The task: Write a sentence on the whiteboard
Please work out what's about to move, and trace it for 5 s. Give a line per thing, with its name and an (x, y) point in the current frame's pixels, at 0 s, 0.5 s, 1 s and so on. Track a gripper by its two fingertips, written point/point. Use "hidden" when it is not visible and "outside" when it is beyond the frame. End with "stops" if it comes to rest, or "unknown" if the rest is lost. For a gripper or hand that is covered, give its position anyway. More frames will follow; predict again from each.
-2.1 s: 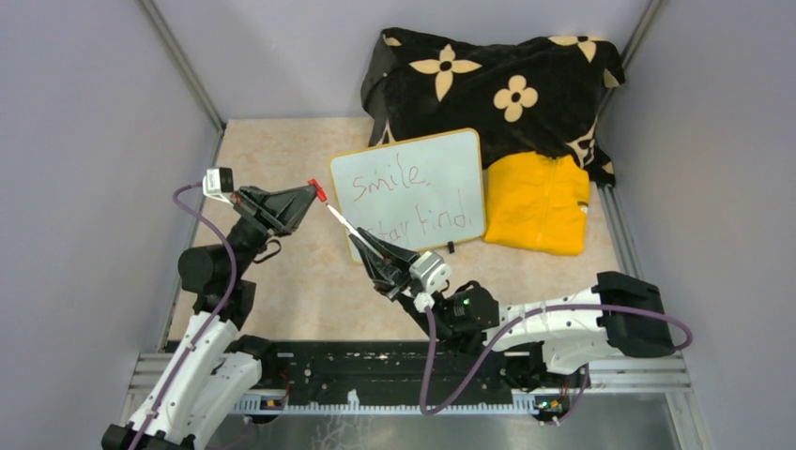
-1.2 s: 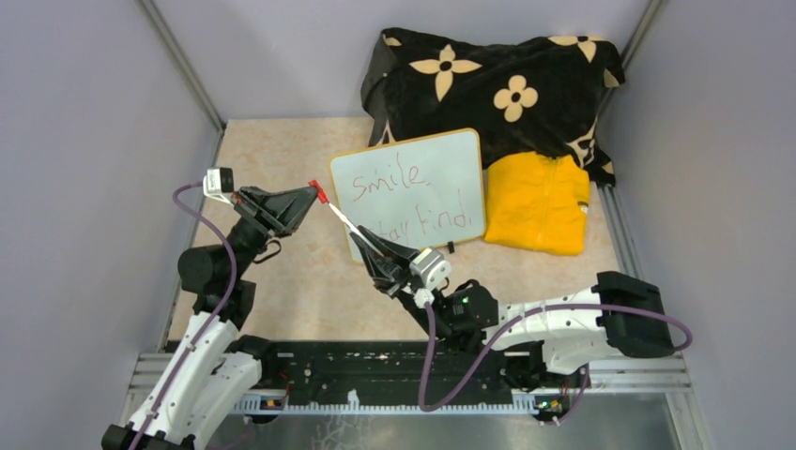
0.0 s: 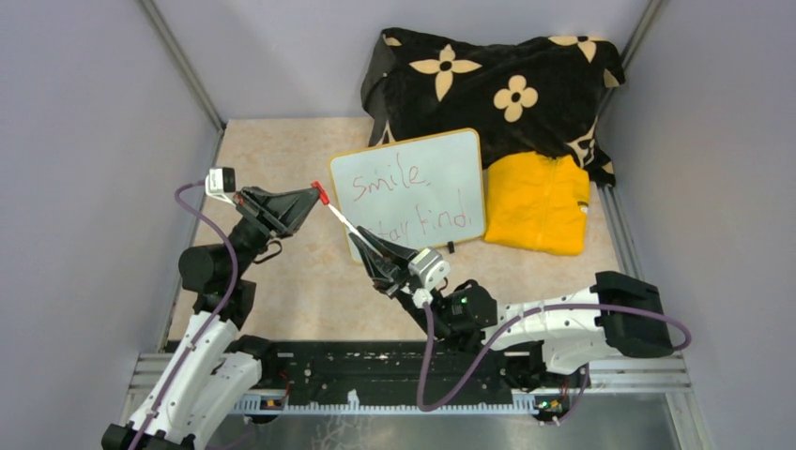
white marker with red cap: (340, 215) (340, 216) (341, 210) (345, 201) (351, 198) (354, 200) (353, 202) (356, 200) (368, 200) (360, 208) (361, 208)
robot's left gripper: (318, 188)/(318, 188) (319, 189)/(319, 189) (322, 182)/(322, 182) (330, 170)/(330, 170) (338, 169)/(338, 169) (344, 174)/(344, 174) (340, 177)/(340, 177) (363, 201)/(353, 203) (343, 178)/(339, 186) (352, 174)/(353, 180) (349, 175)/(350, 180)
robot's right gripper: (353, 230)/(357, 227) (349, 229)/(353, 226) (347, 219)/(351, 215) (344, 203)/(349, 201) (351, 202)/(356, 199) (355, 203)/(359, 201) (353, 205)/(358, 203) (356, 203)/(360, 200) (370, 205)/(375, 202) (361, 215)/(365, 212) (363, 214)/(367, 210)

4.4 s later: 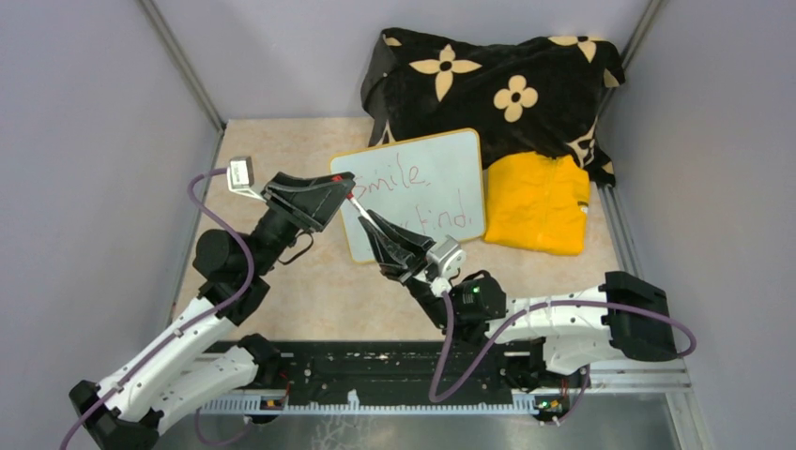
white marker with red cap: (359, 208) (361, 208) (362, 208) (364, 208) (366, 207) (365, 206) (361, 210) (359, 210) (358, 210) (342, 208) (318, 238)
robot's left gripper: (351, 173)/(352, 180) (350, 174)/(350, 180) (352, 180)/(352, 182) (356, 184)/(356, 184) (357, 187)/(357, 187) (361, 203)/(359, 206) (363, 194)/(363, 198) (362, 198)/(362, 198) (362, 198)/(362, 198) (343, 183)/(343, 183) (323, 220)/(323, 220)
robot's right gripper: (362, 214)/(366, 211) (362, 214)/(366, 211) (366, 212)/(370, 209) (366, 213)/(370, 210) (367, 213)/(372, 210) (367, 211)/(372, 208) (362, 215)/(366, 212) (361, 216)/(365, 213) (349, 229)/(372, 210) (373, 246)/(404, 213) (395, 255)/(427, 226)

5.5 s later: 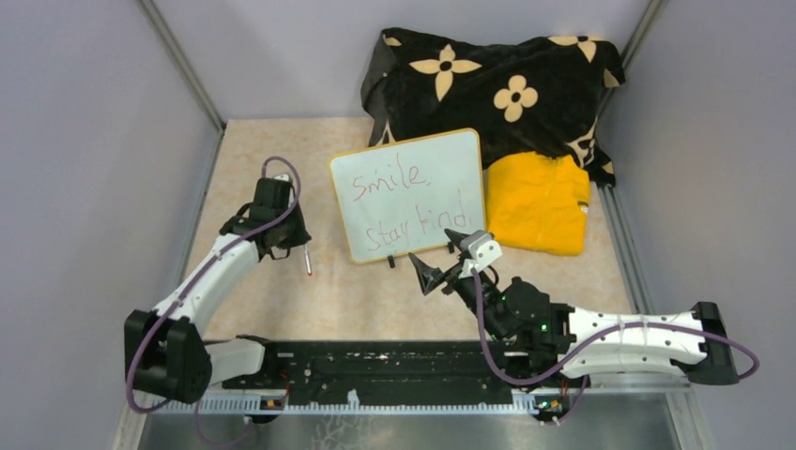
robot's left gripper: (306, 237)/(306, 237) (311, 235)/(311, 235) (312, 240)/(312, 240) (313, 239)/(315, 239) (312, 238)/(316, 237) (312, 238)/(319, 236) (295, 241)/(320, 234) (281, 219)/(311, 204) (292, 218)/(321, 197) (284, 170)/(318, 162) (293, 174)/(328, 175)
robot's right gripper: (411, 251)/(444, 229) (411, 253)/(444, 234) (408, 254)/(441, 235) (408, 253)/(441, 233) (410, 251)/(444, 231) (412, 251)/(445, 232) (412, 251)/(446, 232) (392, 251)/(428, 228) (376, 190)/(420, 185) (473, 160)/(520, 166) (464, 172)/(510, 169)

